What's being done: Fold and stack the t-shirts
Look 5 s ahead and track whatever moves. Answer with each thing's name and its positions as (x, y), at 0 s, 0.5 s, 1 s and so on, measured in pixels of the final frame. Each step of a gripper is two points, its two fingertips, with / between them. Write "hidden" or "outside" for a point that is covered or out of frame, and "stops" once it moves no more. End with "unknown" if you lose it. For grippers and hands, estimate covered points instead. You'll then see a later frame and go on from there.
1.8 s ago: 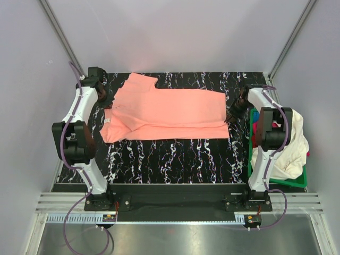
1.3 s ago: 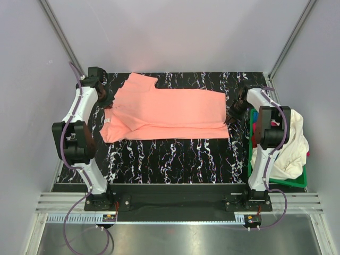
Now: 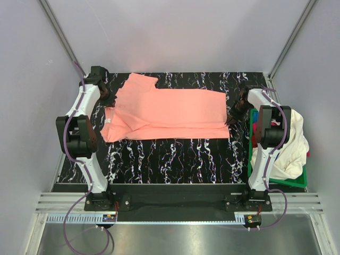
robot's left gripper: (113, 106)/(113, 106) (118, 105)/(118, 105) (119, 104)/(119, 104) (123, 103)/(123, 103) (125, 102)/(125, 102) (112, 105)/(122, 100) (117, 134)/(121, 132) (110, 137)/(112, 136) (109, 138)/(110, 137) (107, 135)/(108, 134) (109, 135)/(111, 134)
robot's right gripper: (227, 124)/(227, 124) (227, 124)/(227, 124) (226, 124)/(226, 124) (226, 124)/(226, 124) (226, 125)/(226, 125) (228, 114)/(235, 118) (198, 120)/(205, 122) (172, 127)/(173, 127) (168, 125)/(168, 126) (172, 120)/(172, 120) (158, 130)/(161, 130)

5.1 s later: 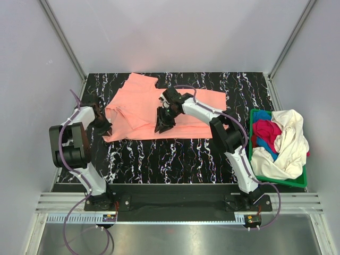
robot's left gripper: (109, 135)/(111, 134) (110, 137)/(111, 136) (108, 133)/(112, 131) (114, 137)/(117, 134) (112, 137)/(115, 135) (108, 139)/(112, 137) (104, 137)/(108, 135) (111, 136)/(116, 134) (150, 127)/(154, 126) (154, 127)/(157, 127) (145, 122)/(150, 121)
robot's right gripper: (156, 132)/(160, 132) (162, 123)/(165, 124) (176, 116)/(181, 117) (183, 122)/(189, 123) (185, 124)/(191, 125) (187, 119)/(193, 120) (199, 125)/(206, 125) (197, 119)/(204, 119) (193, 118)/(199, 118) (182, 125)/(183, 125) (185, 132)/(187, 133)

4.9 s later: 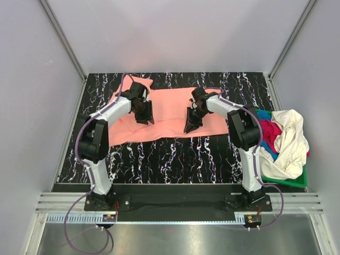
robot's left gripper: (148, 124)/(153, 123) (129, 128)/(134, 128) (130, 134)/(134, 133) (130, 134)/(134, 133) (133, 130)/(134, 129) (136, 124)/(136, 124) (139, 109)/(150, 109) (129, 131)/(138, 131) (132, 131)/(136, 131) (134, 124)/(134, 124) (143, 107)/(149, 107)

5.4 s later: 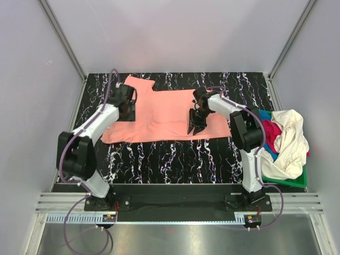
salmon pink t-shirt: (161, 114) (161, 114) (162, 114) (163, 114) (163, 114) (163, 114) (163, 114) (165, 116) (165, 116) (168, 115) (169, 117)
robot's left gripper: (120, 120)/(130, 120) (110, 139)/(114, 137) (105, 141)/(113, 138) (100, 140)/(106, 138) (108, 141)/(114, 140) (110, 142)/(110, 142) (105, 140)/(108, 139) (105, 131)/(110, 130) (115, 140)/(119, 138) (113, 136)/(117, 133) (101, 111)/(109, 108)
robot's right gripper: (189, 133)/(193, 134) (206, 130)/(209, 131) (213, 132)/(215, 133) (213, 133)/(216, 133) (213, 133)/(215, 133) (214, 133)/(216, 133) (216, 134)/(217, 134) (219, 134)/(221, 135) (222, 131)/(226, 132) (222, 142)/(226, 143) (195, 160)/(202, 160)

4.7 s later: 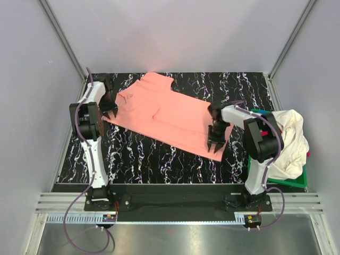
salmon pink t-shirt: (169, 115) (168, 118) (168, 118) (164, 129) (164, 134) stops
robot's left gripper: (109, 119)/(114, 117) (100, 107)/(111, 103) (122, 112)/(130, 110) (118, 135)/(127, 131) (117, 143)/(127, 139) (116, 101)/(124, 100) (115, 107)/(123, 106) (120, 99)/(129, 98) (127, 91)/(134, 89) (133, 91)/(141, 89) (125, 96)/(133, 94)
robot's right gripper: (209, 151)/(214, 152) (193, 147)/(203, 147) (194, 148)/(202, 148) (206, 155)/(215, 156) (215, 142)/(224, 144) (227, 109)/(235, 113) (230, 111)/(235, 115) (227, 114)/(233, 117) stops

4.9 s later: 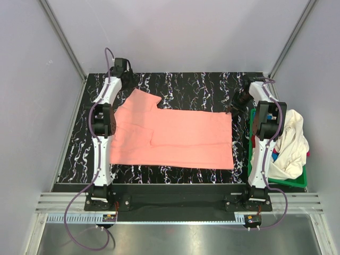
robot's left gripper: (126, 89)/(134, 87) (126, 99)/(132, 97) (128, 97)/(128, 97) (128, 90)/(128, 90) (129, 89)/(129, 89) (130, 89)/(130, 89) (130, 89)/(130, 89) (131, 93)/(131, 93) (123, 94)/(123, 94) (120, 102)/(120, 102) (116, 106)/(116, 106)
robot's right gripper: (227, 113)/(232, 116) (226, 114)/(231, 117) (228, 115)/(228, 115) (228, 113)/(228, 113) (229, 110)/(233, 112) (229, 111)/(234, 114) (231, 113)/(231, 113) (233, 112)/(233, 112) (235, 117)/(235, 117) (237, 119)/(237, 119) (237, 122)/(237, 122)

